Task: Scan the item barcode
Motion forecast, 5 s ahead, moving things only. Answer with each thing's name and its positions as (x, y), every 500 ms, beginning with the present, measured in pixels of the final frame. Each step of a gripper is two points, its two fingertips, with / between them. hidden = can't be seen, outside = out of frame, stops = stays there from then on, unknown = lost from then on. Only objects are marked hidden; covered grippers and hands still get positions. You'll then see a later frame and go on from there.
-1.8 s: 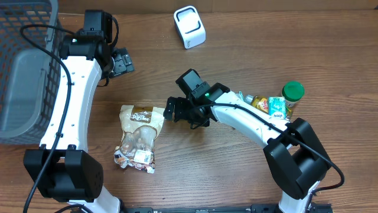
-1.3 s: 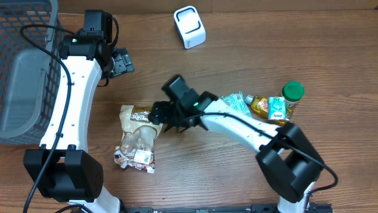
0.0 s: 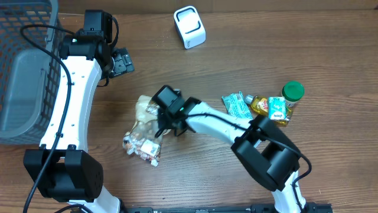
beige and clear snack pouch: (148, 129) (176, 118) (180, 120) (184, 121) (188, 122) stops
robot's right gripper: (169, 122)/(169, 122) (199, 119)/(199, 119) (202, 115)/(210, 116) (191, 112)/(218, 111) (190, 110)/(216, 106) (190, 110)/(216, 106) (187, 106)/(214, 102) (185, 103)/(211, 100) (185, 103)/(211, 100) (185, 103)/(211, 100) (179, 94)/(205, 91)

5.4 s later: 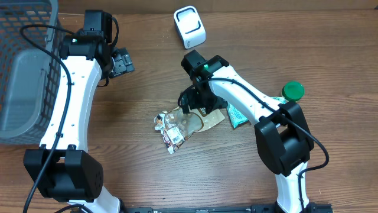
beige and clear snack pouch: (188, 122) (188, 122) (183, 120) (183, 119) (183, 119) (183, 119) (180, 116) (181, 114) (184, 111) (185, 101) (183, 84)
robot's right gripper: (188, 114)/(215, 109) (176, 127)/(202, 128) (171, 115)/(196, 122) (183, 99)/(202, 101) (172, 115)/(199, 120) (168, 111)/(193, 122) (172, 114)/(190, 126) (180, 115)/(192, 121) (184, 113)/(191, 114) (185, 111)/(192, 111) (185, 90)/(192, 90)

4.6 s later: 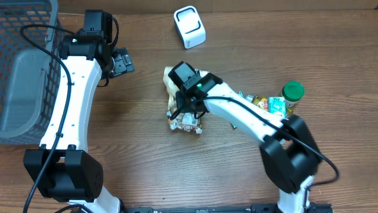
beige and clear snack pouch: (185, 99) (183, 80) (167, 33) (170, 8) (185, 2) (194, 2) (180, 21) (156, 62) (141, 81) stops
robot's right gripper: (186, 105)/(193, 104) (182, 85)/(188, 84) (168, 37)/(174, 35) outside outside (204, 8)/(204, 8) outside (179, 1)/(181, 1) (165, 73)/(180, 70) (139, 100)/(154, 89) (137, 102)/(151, 89)

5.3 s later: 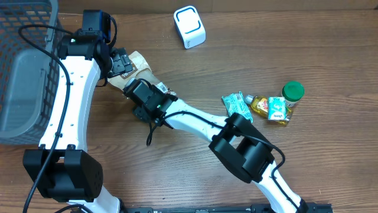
beige and clear snack pouch: (141, 80) (158, 75) (166, 63) (156, 56) (166, 22) (169, 49) (171, 65) (171, 66) (171, 67) (171, 69) (177, 41)
robot's right gripper: (142, 108)/(153, 95) (175, 93)/(175, 93) (175, 70)/(175, 70) (166, 49)/(166, 49) (175, 14)/(175, 14) (202, 11)/(202, 11) (188, 49)/(196, 49) (145, 76)/(161, 60) (173, 77)/(190, 60) (175, 78)/(176, 77) (162, 46)/(164, 45)

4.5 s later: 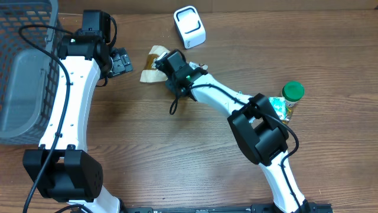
beige and clear snack pouch: (171, 69) (177, 41) (182, 13) (188, 16) (194, 19) (203, 61) (235, 94) (235, 93) (229, 95) (224, 97) (222, 97)
robot's right gripper: (175, 78)/(176, 77) (162, 46)/(164, 45) (182, 10)/(183, 10) (200, 13)/(200, 13) (196, 17)/(196, 18) (208, 68)/(208, 68) (234, 96)/(246, 98) (236, 95)/(257, 97) (236, 94)/(264, 97) stops

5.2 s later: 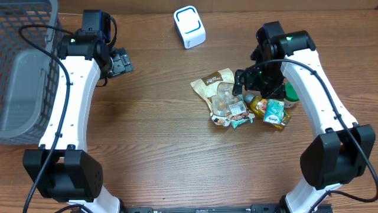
robot's right gripper: (236, 94)/(264, 97) (236, 94)/(264, 97) (236, 94)/(264, 97) (236, 94)/(264, 97) (236, 94)/(264, 97) (243, 87)/(274, 89) (272, 98)/(309, 97) (312, 125)/(357, 128) (301, 116)/(341, 118) (289, 112)/(329, 107) (273, 116)/(306, 112)

